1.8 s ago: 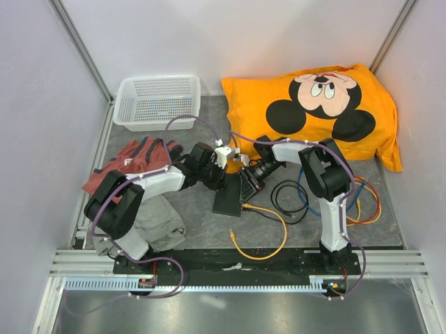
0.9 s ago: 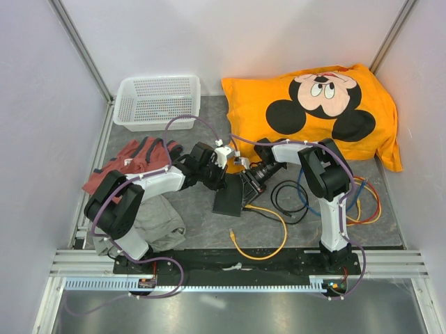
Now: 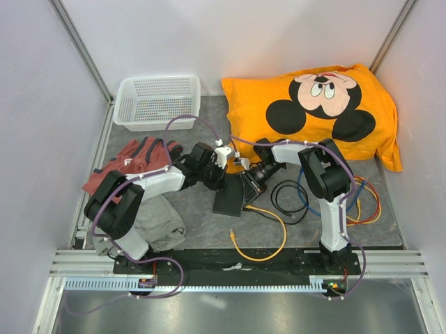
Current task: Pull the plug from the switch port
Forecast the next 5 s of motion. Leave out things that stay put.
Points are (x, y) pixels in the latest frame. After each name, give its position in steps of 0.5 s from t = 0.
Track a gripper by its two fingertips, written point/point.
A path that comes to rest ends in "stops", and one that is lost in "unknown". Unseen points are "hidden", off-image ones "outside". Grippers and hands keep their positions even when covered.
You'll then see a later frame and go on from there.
black network switch: (229, 195) (229, 195) (229, 195) (229, 195) (229, 195) (229, 195) (229, 195) (229, 195) (229, 195) (230, 195) (234, 182)
yellow ethernet cable: (261, 235) (258, 235) (262, 233) (291, 223) (319, 213) (331, 207) (335, 203) stops
robot's left gripper: (226, 186)/(226, 186) (226, 186)/(226, 186) (226, 187)/(226, 187) (227, 188)/(227, 188) (227, 188)/(227, 188) (230, 187)/(230, 187) (228, 189)/(228, 189) (227, 189)/(227, 189) (224, 191)/(224, 191) (215, 219)/(215, 219) (217, 197)/(217, 197)
robot's right gripper: (245, 205)/(245, 205) (247, 205)/(248, 205) (253, 195)/(254, 195) (271, 181)/(272, 180) (308, 162)/(308, 162) (343, 155)/(343, 155) (336, 157)/(342, 148) (282, 156)/(292, 143) (264, 179)/(274, 171) (267, 180)/(278, 171) (268, 180)/(280, 172)

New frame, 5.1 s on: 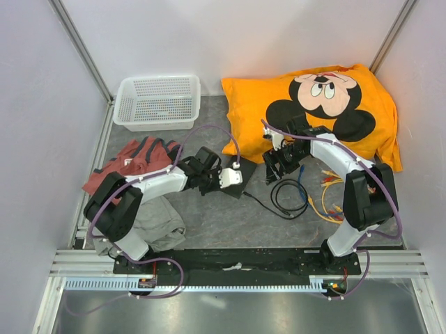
robot's left gripper: (216, 189)/(216, 189) (226, 186)/(226, 186) stops
robot's right gripper: (267, 183)/(278, 176) (252, 182)/(261, 183) (248, 184)/(254, 187) (246, 188)/(250, 190) (245, 191)/(248, 193) (244, 193)/(247, 194) (244, 192)/(247, 194) (243, 193)/(246, 194) (244, 193)/(245, 194) (245, 194)/(246, 194) (253, 194)/(254, 194)

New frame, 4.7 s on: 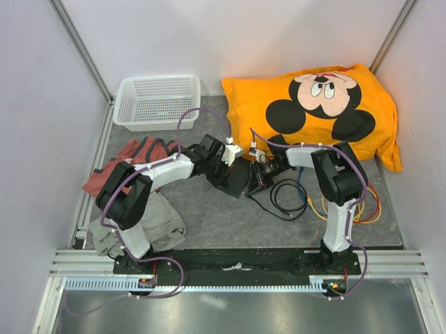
black network switch: (236, 177) (236, 177) (236, 177) (236, 177) (236, 177) (236, 177) (236, 177) (236, 177) (236, 177) (236, 177) (245, 181)
yellow ethernet cable: (335, 202) (336, 202) (337, 197) (339, 193) (340, 192) (340, 192) (339, 193) (343, 195) stops
black ethernet cable: (284, 200) (289, 204) (295, 173) (332, 148) (348, 151) (350, 163) (352, 175) (350, 183) (346, 182) stops
blue ethernet cable: (329, 196) (329, 196) (331, 192) (339, 187) (345, 190) (350, 194) (355, 198) (358, 203) stops
robot's left gripper: (228, 186)/(228, 186) (228, 185)/(228, 185) (228, 185)/(228, 185) (229, 184)/(229, 184) (230, 183)/(230, 183) (226, 192)/(226, 192) (228, 189)/(228, 189) (227, 189)/(227, 189) (226, 184)/(226, 184) (211, 170)/(211, 170) (229, 172)/(229, 172)
robot's right gripper: (247, 194)/(248, 194) (259, 194)/(259, 193) (281, 148)/(281, 147) (352, 89)/(352, 88) (370, 119)/(370, 119) (359, 147)/(359, 147) (353, 156)/(353, 156) (348, 167)/(348, 167) (326, 160)/(339, 158) (279, 160)/(292, 154) (282, 166)/(297, 160)

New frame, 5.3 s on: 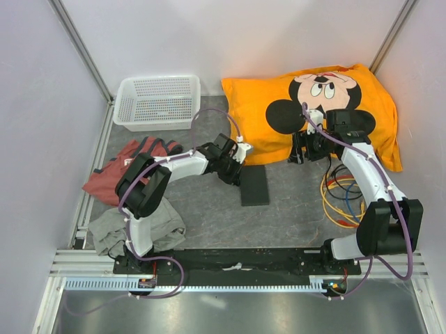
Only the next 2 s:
black network switch: (254, 185) (264, 187) stops
robot's left gripper: (239, 184)/(239, 184) (244, 188)/(244, 188) (204, 149)/(221, 160) (163, 161)/(184, 163) (168, 169)/(188, 170)
robot's right gripper: (289, 160)/(304, 155) (288, 159)/(304, 154) (308, 145)/(332, 147) (302, 160)/(325, 161) (305, 167)/(326, 170)

